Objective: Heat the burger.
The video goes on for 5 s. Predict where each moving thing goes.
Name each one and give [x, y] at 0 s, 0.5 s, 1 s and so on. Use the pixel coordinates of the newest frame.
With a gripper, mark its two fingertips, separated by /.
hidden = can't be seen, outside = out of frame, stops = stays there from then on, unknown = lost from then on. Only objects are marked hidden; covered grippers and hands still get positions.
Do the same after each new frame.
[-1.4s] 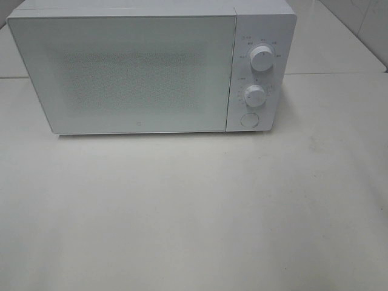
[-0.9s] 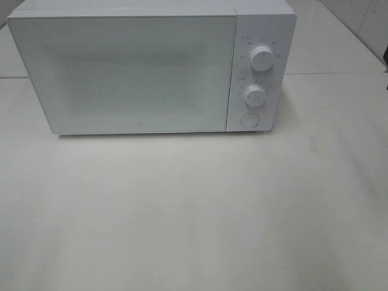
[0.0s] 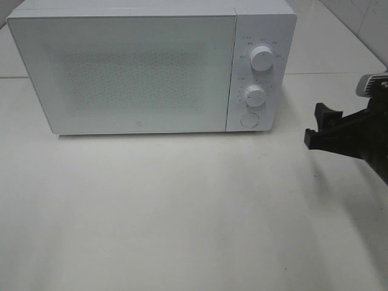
right gripper: [318, 109]/[307, 138] [302, 112]/[289, 135] [286, 115]/[272, 133] [270, 118]/[255, 130] [268, 125]/[257, 138] [266, 129]/[259, 141] [264, 120]/[260, 128] [263, 117]/[259, 123] [254, 117]/[252, 123] stops

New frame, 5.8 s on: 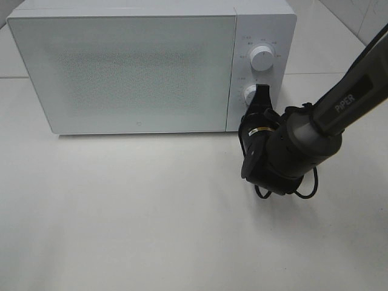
white microwave door: [130, 75] [115, 96] [100, 116] [78, 131] [53, 146] [44, 152] stops
right gripper: [250, 118]/[249, 122] [250, 117]/[248, 122] [249, 117]/[247, 121] [249, 117]/[247, 121] [249, 117]/[247, 121] [250, 116]/[248, 122] [250, 116]/[248, 126] [221, 113]/[233, 140] [202, 134]/[225, 162] [221, 147]/[243, 166] [247, 161]/[263, 164]

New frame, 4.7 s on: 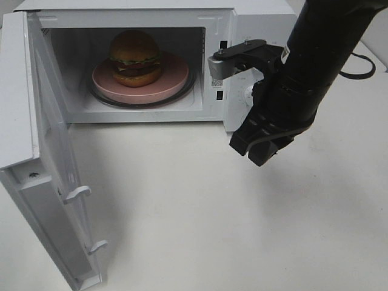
pink plate: [141, 78] [141, 78] [141, 78] [141, 78] [141, 78] [141, 78] [141, 78] [141, 78] [141, 78] [147, 77] [149, 84]
burger: [135, 59] [135, 59] [135, 59] [135, 59] [135, 59] [135, 59] [135, 59] [135, 59] [135, 59] [141, 58] [142, 64]
right gripper: [235, 146]/[256, 161] [255, 172]/[268, 167] [255, 138]/[275, 139] [220, 136]/[237, 138] [190, 133]/[204, 135] [168, 122]/[182, 124] [156, 117]/[170, 117] [154, 113]/[166, 113] [155, 102]/[161, 110] [158, 93]/[159, 104] [162, 98]/[164, 110]

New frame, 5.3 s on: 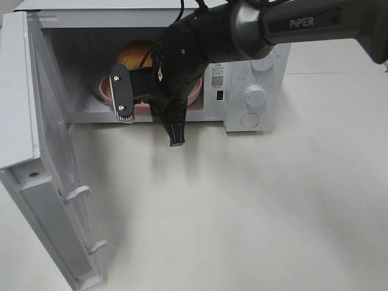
pink plate: [150, 89] [147, 88] [156, 100] [177, 117] [200, 128] [229, 136] [285, 144] [344, 142] [382, 138] [387, 138] hidden
burger: [143, 69] [138, 65] [146, 77] [167, 91] [190, 99] [220, 103] [277, 108] [337, 109] [373, 109] hidden hidden
right gripper: [165, 102]/[167, 113] [171, 103]/[174, 115] [186, 115]/[189, 127] [211, 130]/[214, 143] [240, 142]/[243, 156] [280, 152]/[283, 167] [343, 161]/[346, 176] [384, 158]/[385, 172] [387, 154]/[387, 168] [387, 173]/[387, 188] [387, 201]/[387, 217]

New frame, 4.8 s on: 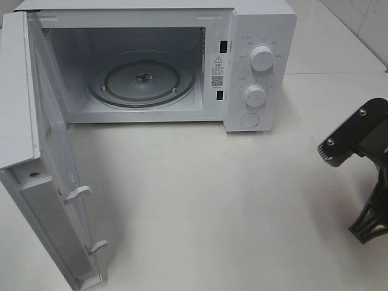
right gripper: [387, 197]/[387, 212] [386, 208]/[384, 223] [385, 219]/[381, 234] [382, 226]/[376, 241] [365, 215]/[362, 236] [374, 203]/[382, 229] outside outside outside outside outside

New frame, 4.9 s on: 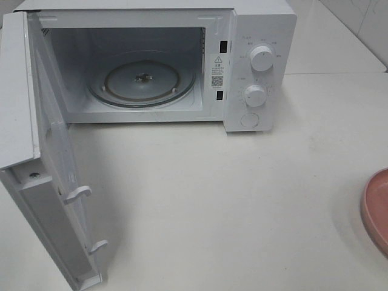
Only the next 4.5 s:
white microwave door: [44, 152] [44, 152] [44, 152] [44, 152] [44, 152] [44, 152] [44, 152] [62, 136] [93, 109] [124, 83]

